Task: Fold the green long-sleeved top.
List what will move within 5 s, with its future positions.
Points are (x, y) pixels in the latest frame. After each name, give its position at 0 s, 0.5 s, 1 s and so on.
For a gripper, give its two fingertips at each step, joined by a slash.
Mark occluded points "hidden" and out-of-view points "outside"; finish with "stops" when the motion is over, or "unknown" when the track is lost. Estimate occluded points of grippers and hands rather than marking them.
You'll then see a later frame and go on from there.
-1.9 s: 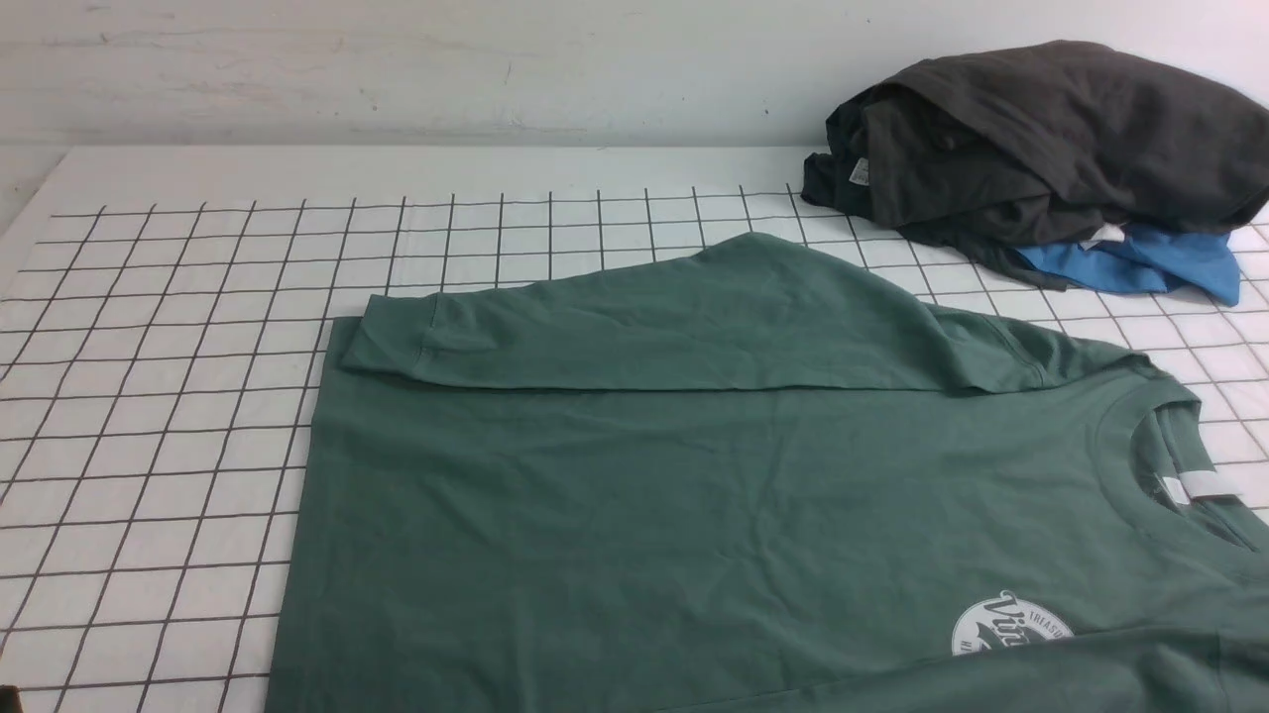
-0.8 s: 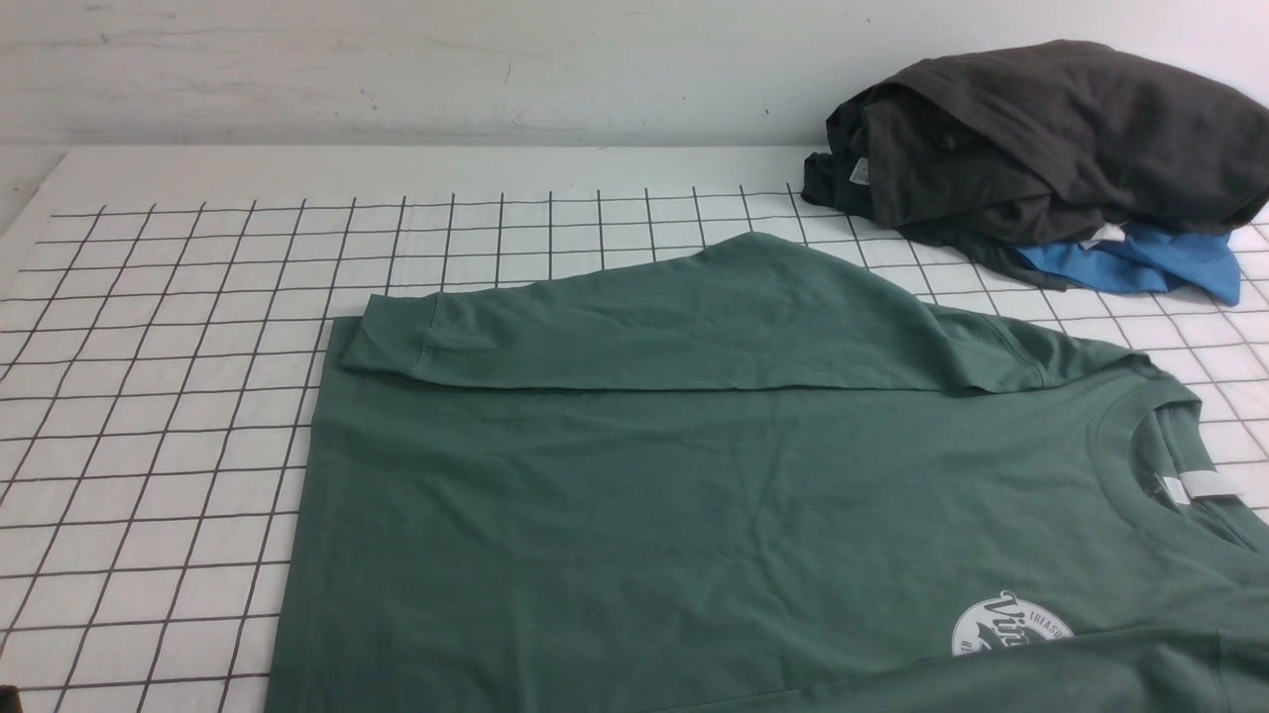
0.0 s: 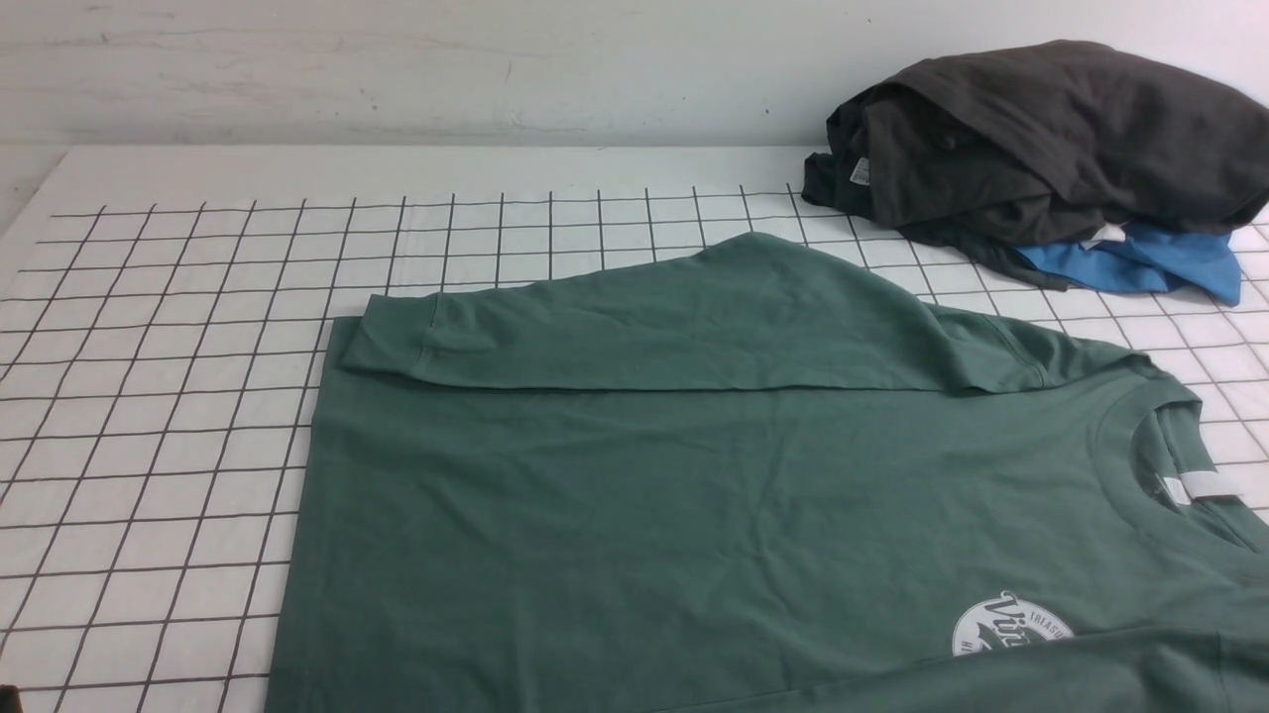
robot's left gripper: outside (26, 643)/(26, 643) (28, 629)/(28, 629) (98, 550)/(98, 550) outside outside outside outside outside (327, 556)/(331, 559) (304, 471)/(309, 474)
robot's right gripper: outside outside outside outside (1094, 548)/(1094, 548) outside outside outside (1058, 711)/(1058, 711) (1064, 697)/(1064, 697) (1071, 682)/(1071, 681)

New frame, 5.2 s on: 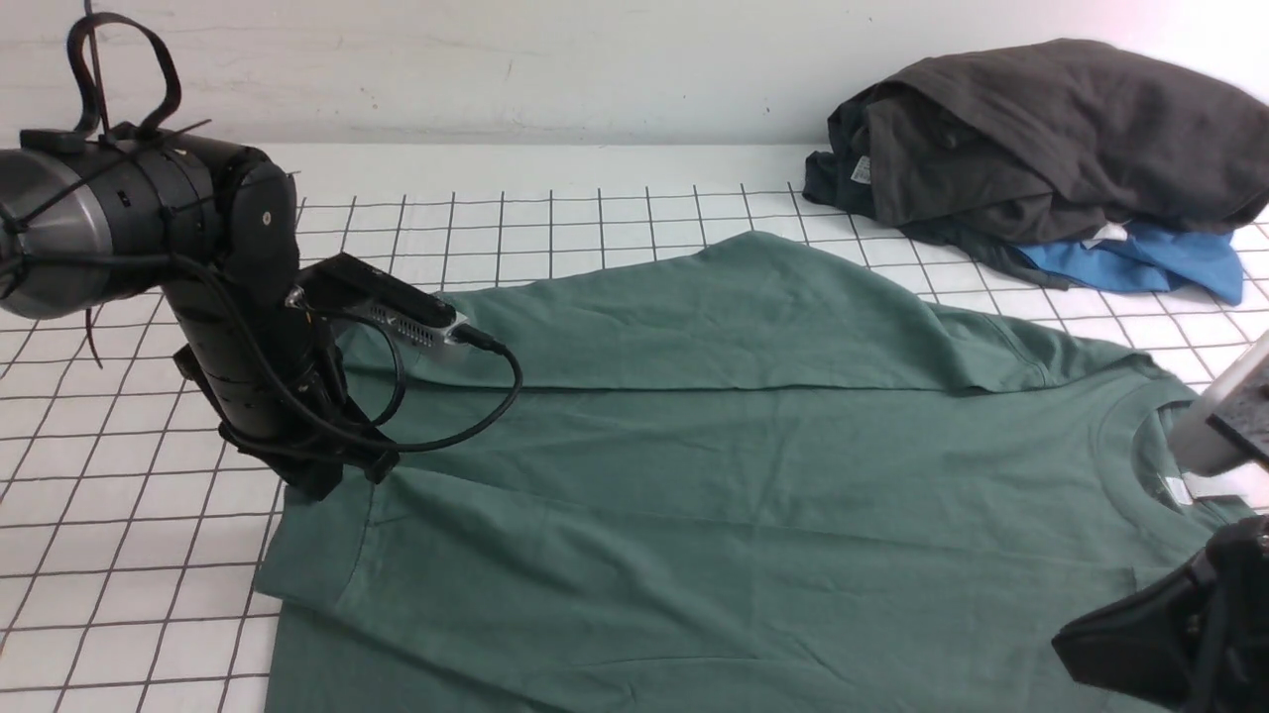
robot's left gripper: (309, 476)/(325, 486) (300, 340)/(356, 351) (359, 352)/(409, 359) (389, 359)/(395, 360) (354, 381)/(358, 381) (328, 592)/(332, 593) (293, 666)/(349, 679) outside outside outside outside
robot's right gripper: (1073, 654)/(1073, 654) (1057, 431)/(1058, 431) (1019, 466)/(1019, 466) (1018, 466)/(1018, 466) (1024, 467)/(1024, 467) (1024, 486)/(1024, 486) (1023, 624)/(1023, 624) (1089, 648)/(1090, 648) outside outside outside

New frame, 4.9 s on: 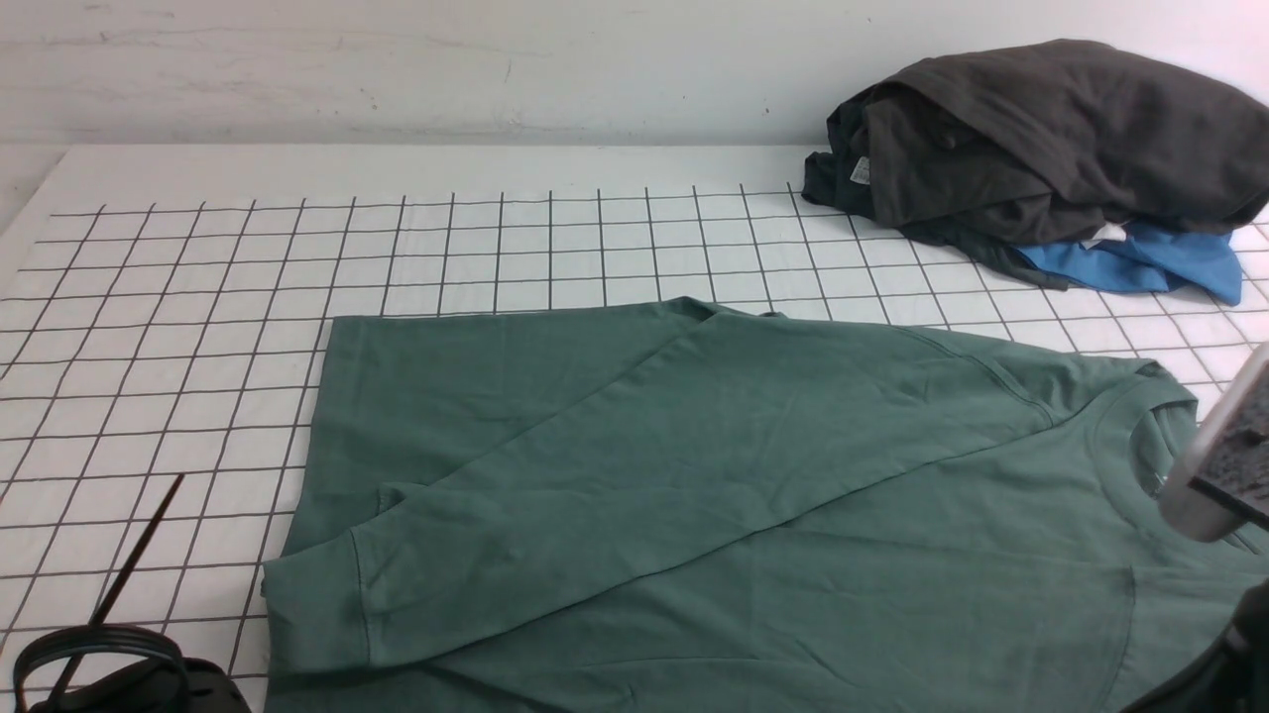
robot's right gripper: outside outside outside outside outside outside outside outside outside outside outside/(1187, 637)

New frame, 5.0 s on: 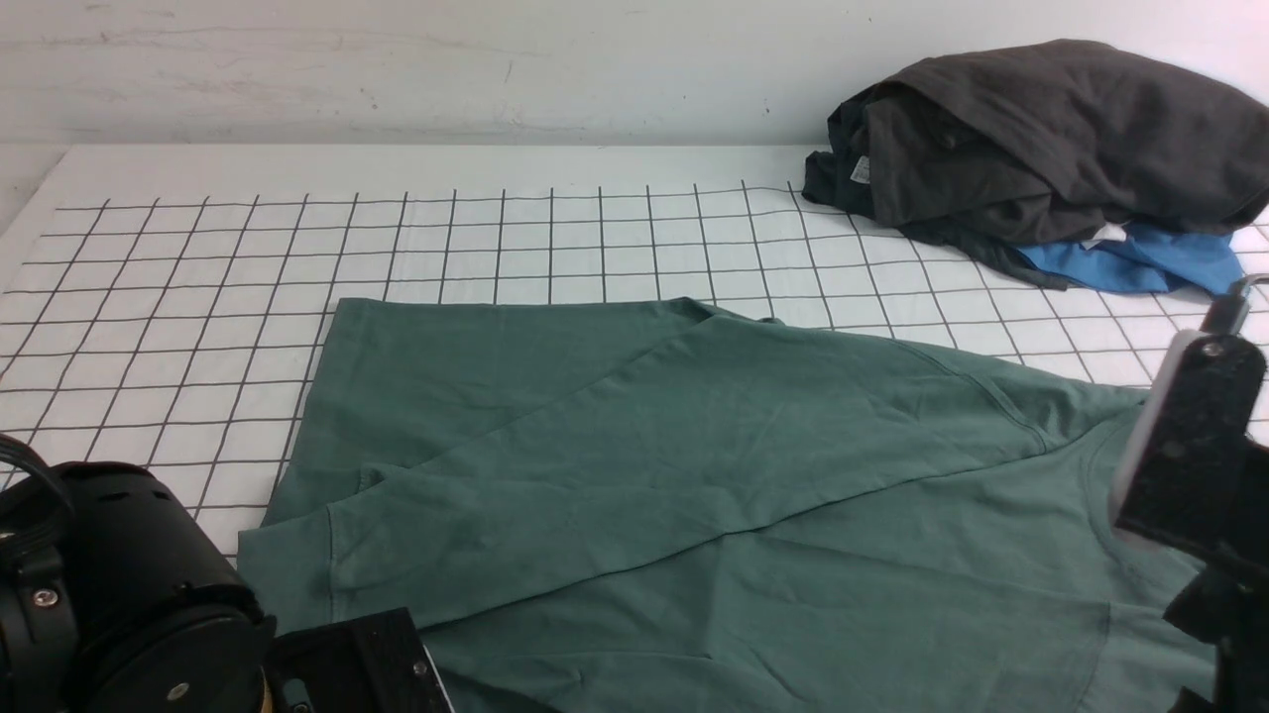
green long-sleeved top: (744, 533) (744, 533) (744, 533) (744, 533) (727, 504) (706, 468) (692, 437) (702, 423) (708, 418) stops
robot's left gripper: outside outside outside outside (276, 693)/(277, 695) (268, 393)/(270, 395) (354, 299)/(355, 300) (373, 303)/(375, 304) (371, 294)/(391, 313) (354, 291)/(391, 316) (354, 302)/(391, 326)
robot's right gripper: outside/(1187, 637) outside/(1068, 691) outside/(1106, 680) outside/(1074, 682) (1065, 608)/(1065, 603) (1017, 423)/(1017, 419) (987, 353)/(988, 350) (947, 336)/(949, 333) (913, 311)/(936, 286) (814, 345)/(830, 328) (739, 379)/(739, 379)

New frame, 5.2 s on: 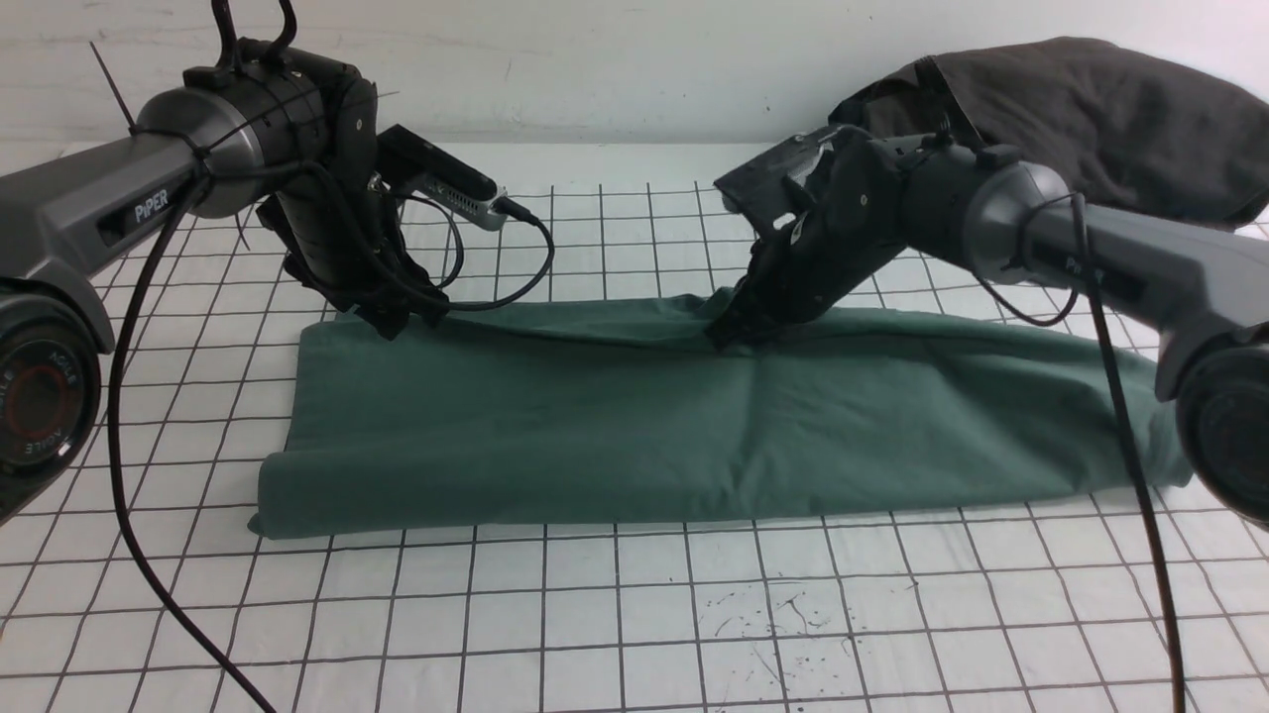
green long-sleeved top: (710, 416) (714, 410) (713, 409) (711, 409) (710, 408) (710, 408) (710, 408) (710, 408) (739, 399) (813, 377) (750, 378)
robot's left gripper: (358, 304)/(396, 328) (359, 304)/(397, 328) (376, 315)/(385, 320) (330, 332)/(331, 333) (328, 286)/(328, 286) (376, 284)/(376, 284) (399, 288)/(399, 288) (399, 288)/(399, 288) (408, 322)/(408, 322) (376, 267)/(376, 267) (182, 98)/(182, 98)
robot's right gripper: (747, 324)/(748, 324) (814, 194)/(814, 194) (782, 303)/(782, 303) (802, 283)/(802, 283) (989, 120)/(989, 120) (1169, 293)/(1169, 293) (1200, 422)/(1233, 424) (1128, 430)/(1216, 444) (1145, 430)/(1181, 436) outside (937, 97)/(943, 94)

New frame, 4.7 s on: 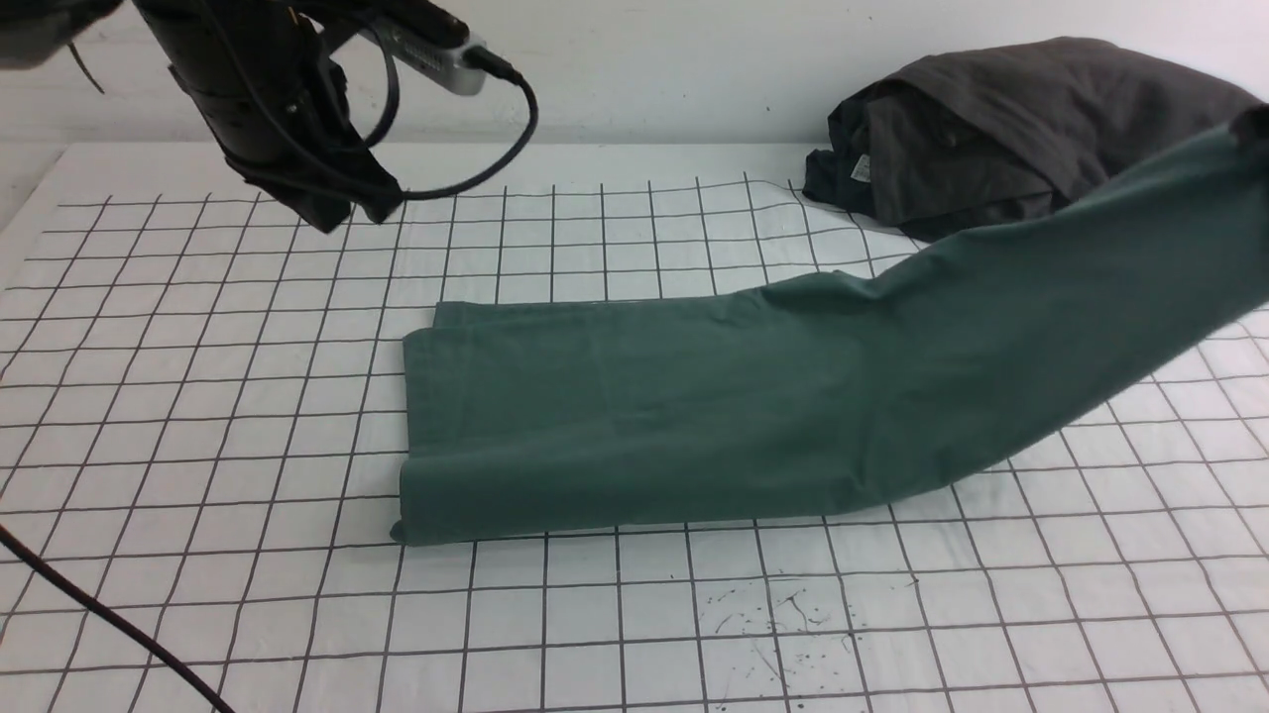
green long-sleeved top: (843, 368) (688, 384) (634, 410) stops
robot's left gripper: (329, 217)/(329, 217) (54, 39)/(54, 40) (53, 25)/(54, 25) (93, 54)/(93, 54) (94, 54)/(94, 54) (100, 54)/(101, 54) (96, 10)/(96, 10) outside outside outside outside
robot's right gripper: outside (727, 153)/(733, 150) (515, 315)/(520, 313) (463, 327)/(505, 310) (486, 387)/(510, 375) (481, 430)/(484, 428) (516, 279)/(553, 259) outside (895, 168)/(895, 167) (1187, 227)/(1187, 227) outside

